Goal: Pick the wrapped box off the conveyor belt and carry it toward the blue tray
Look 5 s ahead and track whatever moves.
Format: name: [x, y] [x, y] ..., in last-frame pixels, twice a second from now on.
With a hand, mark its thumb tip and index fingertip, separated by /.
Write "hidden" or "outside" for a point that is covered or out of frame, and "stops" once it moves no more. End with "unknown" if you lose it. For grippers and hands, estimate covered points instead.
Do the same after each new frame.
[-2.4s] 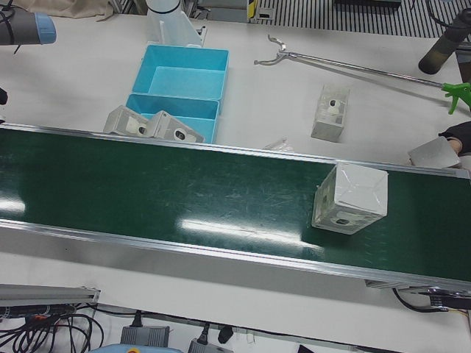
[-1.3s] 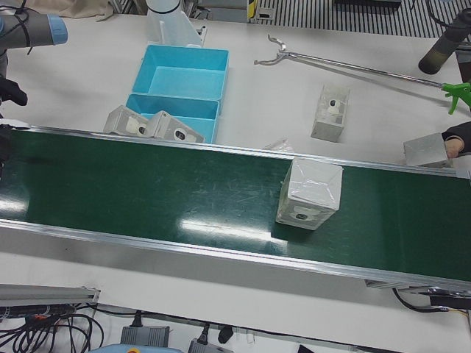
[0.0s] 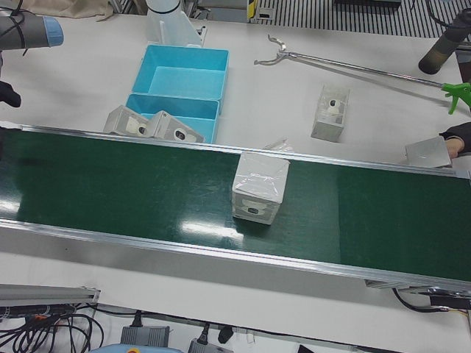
plastic-wrapped white box: [259, 188] [239, 185] [220, 183] [202, 181] [186, 179] [169, 177] [152, 175] [135, 173] [118, 171] [100, 169] [83, 167]
plastic-wrapped white box: [430, 157] [422, 157] [414, 157] [416, 158] [419, 160] [415, 161] [414, 161] [424, 159] [434, 158] [442, 156] [448, 156]
left five-fingered robot hand: [21, 127]/[0, 193] [21, 130]/[2, 197] [21, 133]/[3, 201] [22, 136]/[6, 205] [24, 138]/[8, 209] [24, 139]/[11, 210] [26, 140]/[13, 209] [30, 135]/[9, 205] [34, 131]/[6, 200] [36, 129]/[4, 197] [35, 129]/[4, 197]
human hand on the right: [447, 158]/[437, 150] [442, 156]/[432, 147] [437, 153]/[426, 144] [433, 151]/[415, 144] [432, 151]/[406, 146] [432, 152]/[406, 147] [433, 153]/[408, 147] [439, 151]/[419, 147] [445, 149]/[430, 147] [443, 150]/[431, 150] [430, 154]/[419, 156]

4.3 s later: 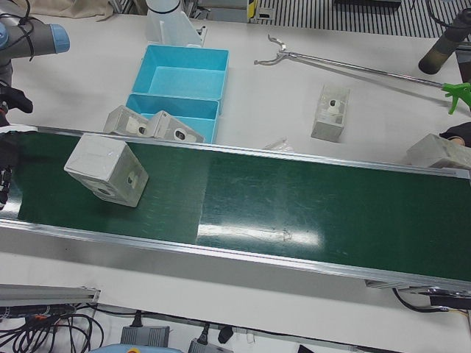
plastic-wrapped white box: [107, 170] [90, 168] [73, 166] [61, 164] [46, 162] [30, 160] [18, 155] [26, 138] [42, 113] [64, 90] [88, 72]
plastic-wrapped white box: [440, 157] [446, 156] [449, 156] [440, 159] [448, 159] [448, 160] [436, 164] [439, 162] [448, 158] [448, 161] [446, 164]
left five-fingered robot hand: [36, 129]/[4, 197] [36, 129]/[4, 197] [35, 129]/[4, 196] [35, 129]/[4, 196] [34, 130]/[5, 195] [32, 131]/[7, 191] [29, 132]/[7, 179] [24, 120]/[3, 152] [27, 95]/[9, 123] [42, 75]/[32, 100] [61, 59]/[60, 81]
human hand on the right: [448, 149]/[436, 147] [436, 152]/[424, 153] [428, 154]/[417, 157] [443, 149]/[431, 150] [437, 151]/[426, 153] [429, 153]/[417, 155] [427, 153]/[412, 152] [433, 149]/[413, 149] [431, 153]/[416, 157] [432, 154]/[410, 159] [433, 154]/[403, 159]

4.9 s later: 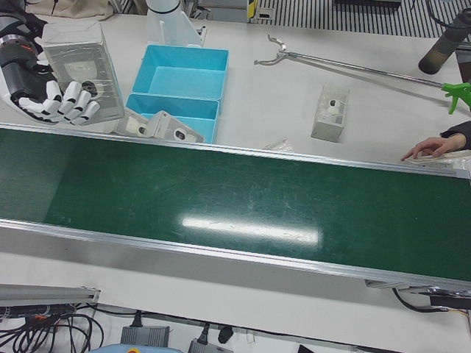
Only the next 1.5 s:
plastic-wrapped white box: [83, 74] [106, 64] [130, 54] [153, 44]
left five-fingered robot hand: [56, 60]/[53, 82] [80, 54]/[86, 74] [104, 48]/[119, 65] [129, 41]/[152, 57]
human hand on the right: [433, 154]/[402, 160] [430, 151]/[406, 156] [426, 148]/[410, 152] [422, 145]/[414, 148]

